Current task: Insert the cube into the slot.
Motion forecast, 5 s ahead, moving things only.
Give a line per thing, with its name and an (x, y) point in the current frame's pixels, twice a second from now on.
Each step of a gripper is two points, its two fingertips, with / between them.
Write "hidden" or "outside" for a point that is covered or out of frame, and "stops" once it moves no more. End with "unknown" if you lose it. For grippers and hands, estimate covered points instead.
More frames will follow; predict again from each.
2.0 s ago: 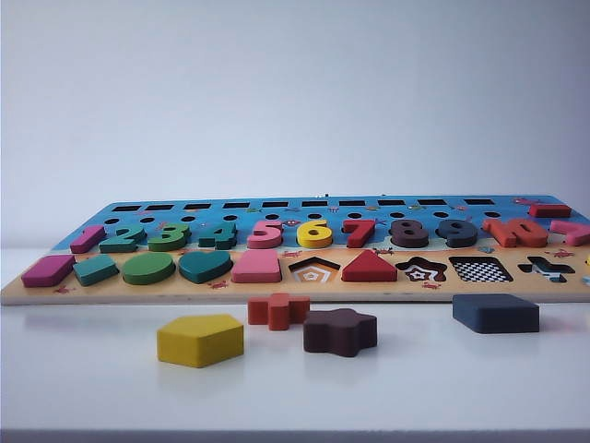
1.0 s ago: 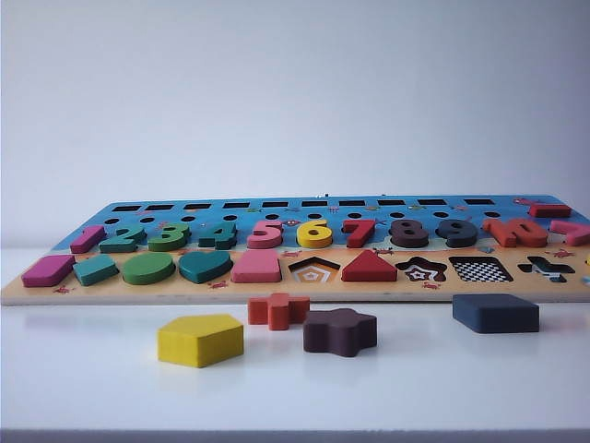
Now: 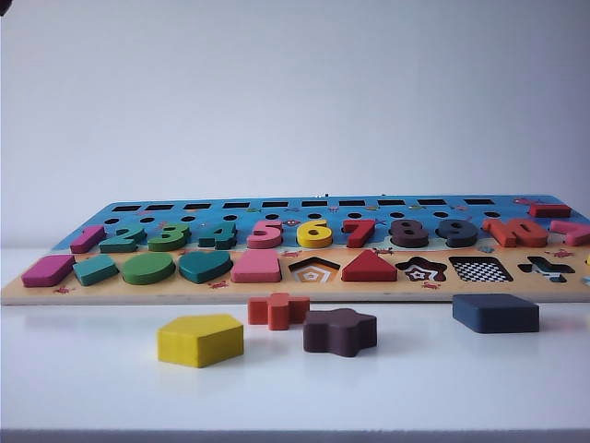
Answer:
robot's left gripper: (30, 19)/(30, 19) (53, 9)/(53, 9) (58, 23)/(58, 23) stops
robot's right gripper: outside outside outside outside outside (555, 180)/outside (437, 236)/(532, 284) (436, 287)/(543, 324) (445, 307)/(549, 338) (446, 251)/(544, 274) (448, 270)/(550, 287)

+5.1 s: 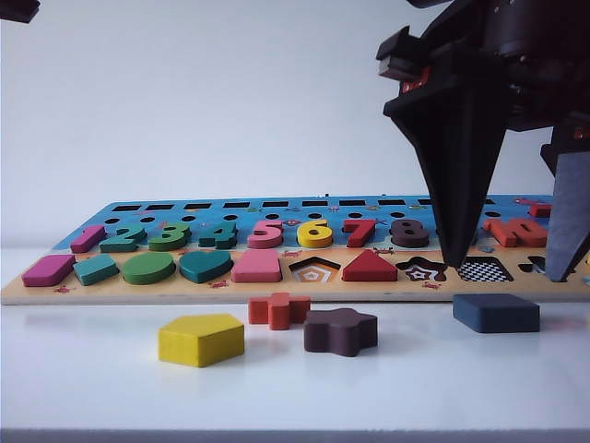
dark blue square block: (496, 313) (496, 313) (496, 313) (496, 313) (495, 314) (499, 313) (470, 270) (462, 216) (488, 191) (488, 223) (472, 232)
robot's right gripper: (442, 281)/(545, 297) (416, 274)/(501, 290) (423, 280)/(514, 295) (423, 318)/(515, 329) (451, 325)/(521, 330) (461, 325)/(514, 328) (437, 286)/(486, 292) (425, 205)/(468, 213) (464, 198)/(504, 203) (475, 237)/(516, 242) (450, 237)/(489, 243)

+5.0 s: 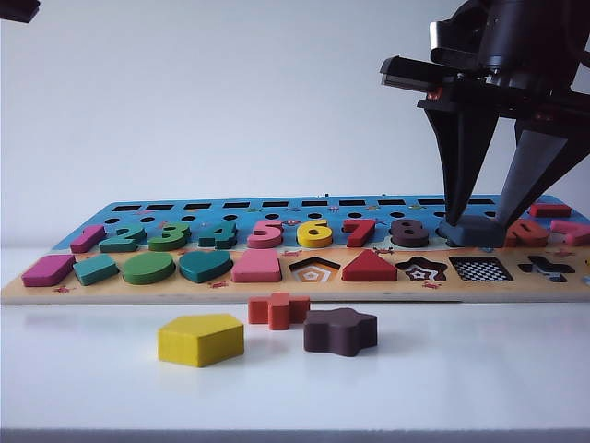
dark blue square block: (472, 232) (473, 234) (475, 244) (483, 262) stops
robot's right gripper: (450, 237)/(488, 243) (450, 240)/(489, 246) (452, 254)/(491, 259) (459, 267)/(499, 273) (457, 267)/(497, 273) (457, 267)/(497, 272) (450, 265)/(499, 272) (443, 271)/(502, 280) (449, 271)/(508, 278) (452, 270)/(511, 276) (441, 185)/(496, 197)

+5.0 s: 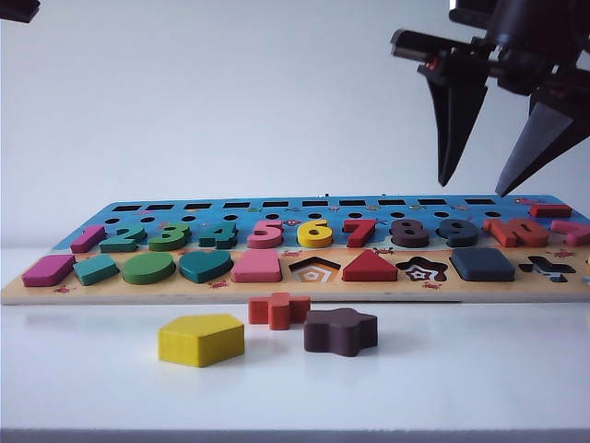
robot's left gripper: (56, 25)/(56, 25) (56, 25)/(56, 25) (59, 22)/(59, 22) outside outside outside outside stops
robot's right gripper: (438, 196)/(493, 207) (486, 77)/(529, 106) outside outside outside outside outside outside stops

